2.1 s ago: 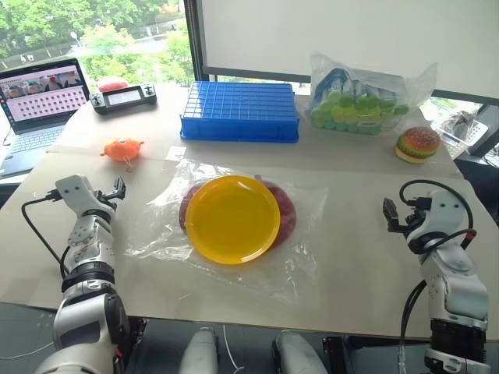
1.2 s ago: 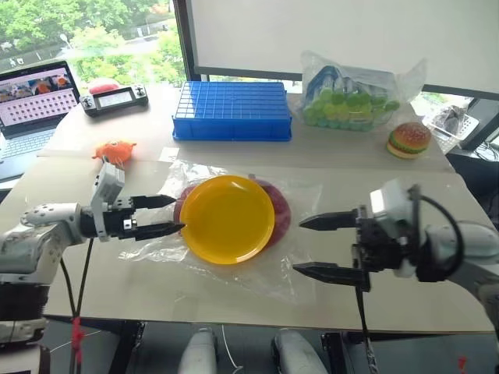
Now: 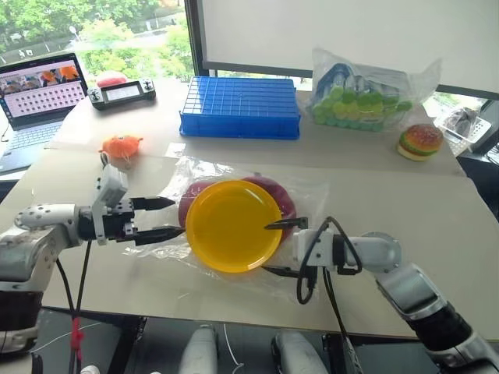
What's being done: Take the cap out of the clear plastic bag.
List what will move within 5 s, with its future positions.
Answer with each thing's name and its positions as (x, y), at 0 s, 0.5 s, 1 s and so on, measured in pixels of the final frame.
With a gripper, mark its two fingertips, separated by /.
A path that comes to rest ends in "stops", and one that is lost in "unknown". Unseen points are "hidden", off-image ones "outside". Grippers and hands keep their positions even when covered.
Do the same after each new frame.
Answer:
yellow plate: (233, 226) (233, 226) (224, 220) (215, 214) (212, 213) (209, 212) (207, 213) (207, 212) (217, 191) (364, 154) (459, 171)
toy hamburger: (419, 142) (419, 142) (419, 141) (418, 141) (419, 142) (418, 141) (416, 141) (416, 141) (417, 141) (429, 141) (452, 144)
left gripper: (175, 203)/(186, 230) (180, 195)/(189, 222) (182, 195)/(192, 222) (183, 198)/(193, 224) (183, 201)/(193, 226) (183, 201)/(193, 226) (182, 200)/(192, 226) (183, 199)/(194, 225) (185, 198)/(195, 224) (189, 200)/(199, 226) (192, 202)/(201, 228)
right gripper: (264, 228)/(261, 266) (265, 217)/(260, 251) (261, 222)/(258, 241) (258, 228)/(257, 232) (256, 228)/(258, 232) (244, 222)/(251, 226) (233, 216)/(243, 222) (241, 216)/(243, 220) (251, 203)/(253, 207) (377, 170)/(377, 174) (456, 178)/(453, 183)

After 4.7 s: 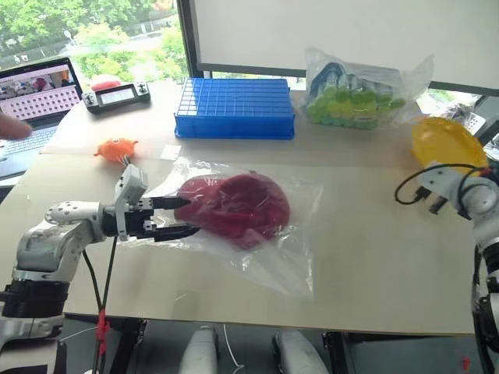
yellow plate: (449, 152) (466, 183) hidden hidden hidden hidden hidden hidden hidden hidden hidden
toy hamburger: (435, 140) (464, 147) hidden hidden hidden hidden hidden hidden hidden hidden hidden
left gripper: (191, 202)/(200, 228) (193, 202)/(202, 228) (192, 203)/(201, 228) (173, 193)/(185, 213) (153, 184)/(169, 197) (144, 191)/(162, 204) (141, 200)/(158, 215) (148, 204)/(165, 221) (161, 206)/(178, 225) (175, 207)/(191, 228) (172, 208)/(189, 229)
right gripper: (450, 164)/(448, 168) (460, 187)/(456, 192) (444, 171)/(417, 174) (373, 183)/(350, 196) (302, 194)/(283, 218) (267, 205)/(249, 233) (256, 213)/(240, 244) (260, 204)/(244, 233) (273, 184)/(255, 208) (287, 164)/(266, 182) (257, 196)/(243, 219)

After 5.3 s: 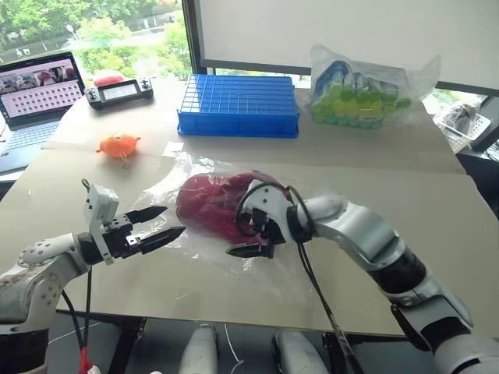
red cap: (234, 209) (232, 209) (229, 217) (236, 214) (247, 204) (228, 197) (231, 197) (235, 196) (234, 195) (234, 194) (241, 196)
clear plastic bag: (229, 220) (228, 217) (226, 223) (230, 221) (237, 213) (221, 210) (224, 210) (230, 211) (229, 208) (227, 204) (238, 208)
left gripper: (168, 207)/(186, 228) (165, 208)/(183, 228) (165, 208)/(183, 228) (167, 204)/(186, 223) (171, 198)/(189, 216) (172, 200)/(189, 219) (174, 203)/(190, 223) (178, 200)/(193, 221) (176, 192)/(184, 220) (174, 183)/(175, 218) (200, 199)/(195, 220)
right gripper: (235, 221)/(225, 252) (242, 221)/(239, 237) (242, 226)/(240, 234) (254, 214)/(253, 220) (271, 193)/(271, 199) (246, 185)/(246, 191) (247, 173)/(252, 192) (254, 164)/(262, 201) (249, 189)/(245, 224) (244, 215)/(229, 246) (265, 196)/(243, 220)

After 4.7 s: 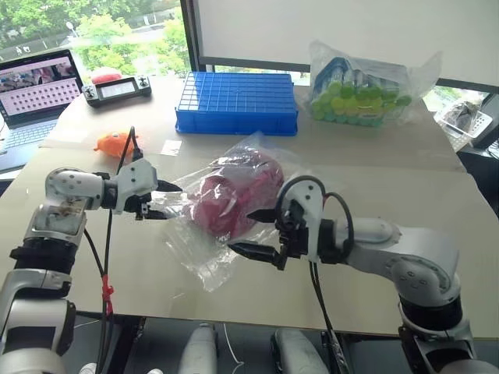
red cap: (237, 194) (244, 198) (254, 198) (274, 187) (284, 182) (288, 181) (299, 178) (301, 179) (303, 179) (302, 178) (290, 177)
clear plastic bag: (229, 205) (244, 209) (259, 208) (280, 195) (291, 186) (297, 188) (306, 184) (307, 185) (309, 185) (309, 183) (304, 182)
left gripper: (182, 190)/(175, 217) (211, 206)/(209, 222) (236, 215)/(234, 226) (265, 196)/(263, 204) (268, 175)/(266, 185) (279, 183)/(277, 190) (305, 165)/(303, 178) (302, 169)/(301, 181) (299, 173)/(299, 183) stops
right gripper: (246, 216)/(227, 245) (277, 183)/(254, 204) (287, 170)/(263, 189) (277, 183)/(256, 206) (285, 186)/(260, 203) (268, 153)/(244, 178) (259, 190)/(241, 203) (284, 194)/(266, 208) (310, 197)/(291, 214) (316, 194)/(301, 209) (313, 197)/(306, 204)

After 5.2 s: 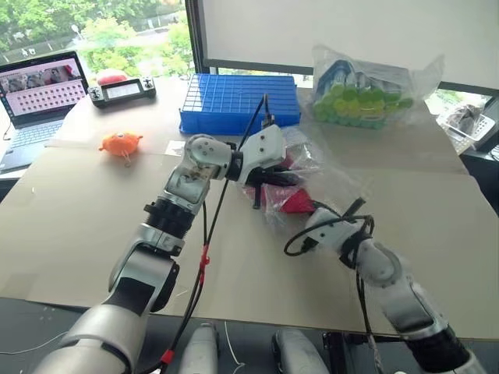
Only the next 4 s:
red cap: (282, 176) (295, 183) (308, 190) (320, 183) (321, 184) (323, 185) (313, 192) stops
clear plastic bag: (300, 182) (301, 181) (302, 179) (294, 178) (277, 192) (259, 206) (255, 206) (248, 206) (247, 206)
left gripper: (300, 178)/(296, 185) (302, 171)/(299, 179) (305, 164)/(301, 174) (294, 168)/(292, 176) (271, 189)/(270, 195) (249, 210)/(248, 214) (241, 205)/(240, 240) (216, 177)/(218, 199) (149, 164)/(171, 156)
right gripper: (310, 200)/(307, 204) (324, 197)/(322, 201) (338, 193)/(337, 198) (350, 183)/(349, 189) (348, 194)/(347, 201) (346, 206)/(346, 212) (327, 220)/(327, 231) (352, 193)/(329, 213) (405, 172)/(374, 169)

